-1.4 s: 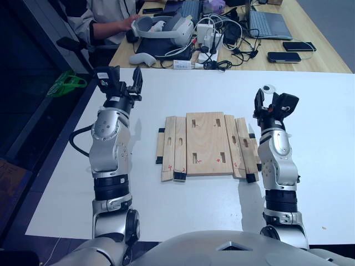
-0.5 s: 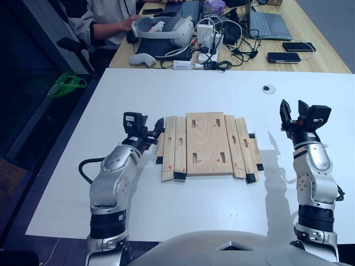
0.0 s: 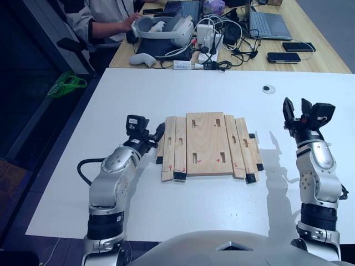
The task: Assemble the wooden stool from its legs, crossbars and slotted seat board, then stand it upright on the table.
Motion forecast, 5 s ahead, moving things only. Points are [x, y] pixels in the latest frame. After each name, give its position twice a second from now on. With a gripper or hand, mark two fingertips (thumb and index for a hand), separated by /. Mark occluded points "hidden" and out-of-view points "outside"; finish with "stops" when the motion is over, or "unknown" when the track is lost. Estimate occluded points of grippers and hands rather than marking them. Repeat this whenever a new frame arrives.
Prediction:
short wooden crossbar with black ends: [160, 146] [160, 146] [160, 146] [160, 146] [158, 145] [155, 146] [148, 101] [197, 85] [219, 84] [228, 80] [230, 74]
left gripper: [149, 120]/[165, 122] [152, 134]/[164, 135] [156, 148]/[164, 147] [160, 158]/[163, 154] [156, 160]/[159, 157] [149, 160]/[151, 157] [145, 118]/[148, 115] [187, 104]/[189, 101] [207, 101]/[208, 98] [215, 92]/[216, 89] [203, 68]/[209, 66]
right gripper: [286, 98]/[303, 98] [289, 96]/[305, 98] [291, 95]/[307, 97] [292, 95]/[308, 97] [292, 96]/[308, 98] [292, 95]/[308, 98] [295, 76]/[316, 73] [241, 91]/[245, 77] [220, 97]/[218, 84] [216, 92]/[213, 82] [220, 77]/[220, 69]
person's hand: [138, 13]/[143, 16] [147, 8]/[152, 9] [155, 2]/[161, 3] [159, 0]/[165, 0] [160, 0]/[165, 0] [161, 0]/[166, 2] [158, 0]/[164, 0] [157, 0]/[163, 0] outside outside outside

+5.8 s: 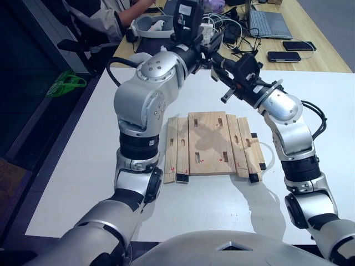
short wooden crossbar with black ends: [219, 66] [253, 89] [262, 122] [258, 129] [256, 125] [256, 122] [257, 119] [257, 121] [256, 123] [256, 121] [255, 103]
wooden leg marked 3: [237, 146] [237, 146] [237, 146] [237, 146] [237, 146] [240, 143] [246, 140] [251, 144] [256, 147] [258, 147] [253, 135]
wooden leg with black taped end: [249, 150] [249, 150] [249, 150] [249, 150] [249, 150] [253, 149] [259, 148] [263, 148] [267, 147] [271, 147] [273, 145]
short wooden crossbar with black ends: [258, 151] [258, 151] [258, 151] [258, 151] [258, 151] [263, 151] [269, 149] [273, 148] [278, 146] [281, 144] [283, 143]
left gripper: [203, 33]/[223, 32] [183, 32]/[202, 33] [183, 42]/[202, 42] [187, 41]/[206, 41] [187, 39]/[205, 40] [187, 37]/[205, 38] [185, 37]/[203, 37] [175, 34]/[194, 35] [165, 32]/[184, 32] [161, 31]/[181, 31] [179, 34]/[198, 35]
right gripper: [211, 62]/[215, 54] [255, 82]/[259, 77] [267, 116]/[270, 113] [263, 122]/[266, 119] [261, 119]/[264, 115] [259, 115]/[263, 111] [258, 111]/[263, 108] [255, 114]/[261, 110] [253, 116]/[259, 112] [251, 114]/[258, 110] [250, 95]/[259, 92]

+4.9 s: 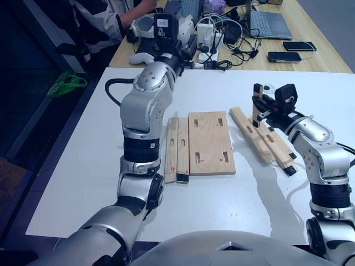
short wooden crossbar with black ends: [257, 105] [245, 92] [223, 81] [224, 82] [231, 80] [243, 85] [224, 78] [220, 74] [216, 68] [210, 78] [224, 85]
left gripper: [177, 33]/[196, 34] [189, 39]/[207, 41] [205, 46]/[222, 50] [210, 48]/[226, 53] [215, 46]/[232, 51] [200, 41]/[219, 44] [202, 44]/[220, 47] [199, 44]/[217, 47] [196, 43]/[214, 46] [201, 40]/[220, 43] outside
right gripper: [252, 98]/[260, 94] [239, 84]/[249, 81] [217, 75]/[227, 71] [219, 76]/[229, 73] [226, 73]/[236, 69] [238, 77]/[248, 73] [218, 69]/[228, 65] [215, 67]/[224, 62] [212, 62]/[222, 56] [205, 70]/[213, 65] [220, 79]/[229, 74]

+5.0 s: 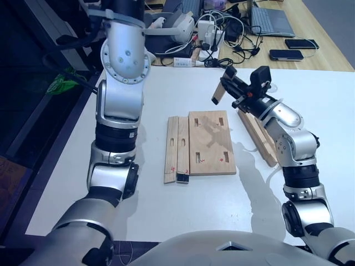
short wooden crossbar with black ends: [224, 85] [243, 83] [258, 99] [247, 108] [244, 116] [243, 123] [250, 119] [260, 115] [270, 119] [264, 111] [265, 115]
wooden leg marked 3: [257, 136] [257, 136] [251, 138] [240, 142] [238, 144] [239, 145] [248, 141] [258, 137] stops
left gripper: outside [154, 0]/[176, 0] [158, 25]/[178, 25] [163, 31]/[182, 32] [163, 32]/[182, 33] [161, 32]/[181, 33] [159, 31]/[179, 31] [157, 29]/[176, 29] stops
right gripper: [220, 79]/[229, 74] [240, 77]/[249, 73] [256, 93]/[265, 90] [245, 101]/[253, 99] [242, 109]/[250, 107] [241, 115]/[249, 112] [248, 112]/[257, 109] [258, 108]/[266, 106] [268, 111]/[276, 110] [262, 104]/[270, 103] [263, 107]/[272, 105]
person's hand: outside outside [141, 0]/[146, 0] [144, 0]/[149, 0] [154, 0]/[159, 0] [157, 4]/[167, 9] [143, 9]/[150, 14] [130, 11]/[134, 16] [142, 2]/[147, 7] [152, 4]/[158, 11] [152, 5]/[159, 12]

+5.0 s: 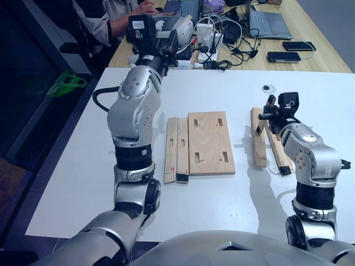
short wooden crossbar with black ends: [265, 115] [267, 114] [271, 115] [276, 116] [272, 114] [255, 110] [245, 108] [252, 113] [258, 118] [264, 122] [267, 120]
wooden leg marked 3: [259, 137] [260, 137] [260, 137] [268, 137] [266, 135] [251, 131] [245, 130] [250, 135] [256, 139] [261, 143] [264, 141]
wooden leg with black taped end: [277, 145] [277, 145] [278, 145] [283, 144] [287, 144] hidden [290, 142] stops
left gripper: [156, 29]/[176, 29] [156, 29]/[176, 29] [155, 29]/[175, 29] [155, 23]/[175, 23] [154, 19]/[174, 19] [152, 18]/[172, 18] [154, 17]/[174, 17] [155, 15]/[175, 15] [156, 13]/[177, 13] [157, 11]/[178, 11] [158, 9]/[179, 9]
right gripper: [263, 107]/[272, 105] [265, 106]/[273, 105] [270, 106]/[278, 105] [274, 108]/[283, 107] [269, 107]/[278, 105] [252, 102]/[261, 100] [242, 99]/[250, 97] [248, 104]/[257, 103] [255, 110]/[263, 108] [260, 113]/[270, 112] [264, 107]/[275, 104]
person's hand: [152, 5]/[159, 12] [154, 2]/[163, 10] [148, 4]/[155, 14] [148, 6]/[156, 15] [147, 7]/[156, 15] [144, 7]/[154, 14] outside outside outside outside outside

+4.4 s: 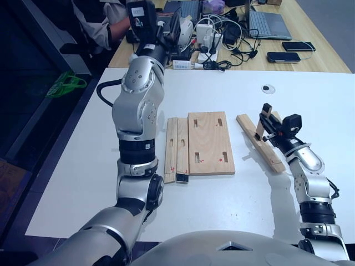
short wooden crossbar with black ends: [263, 122] [266, 120] [270, 119] [271, 119] [271, 119] [271, 118] [273, 118] [275, 118] [274, 117] [277, 117] [277, 118]
wooden leg marked 3: [260, 143] [263, 141] [267, 139] stops
right gripper: [260, 114]/[268, 113] [263, 108]/[274, 106] [267, 102]/[280, 98] [274, 61]/[292, 60] [263, 65]/[280, 64] [258, 78]/[273, 76] [254, 72]/[269, 70] [250, 66]/[265, 64] [278, 15]/[299, 15] [276, 72]/[292, 73] [274, 68]/[290, 70]

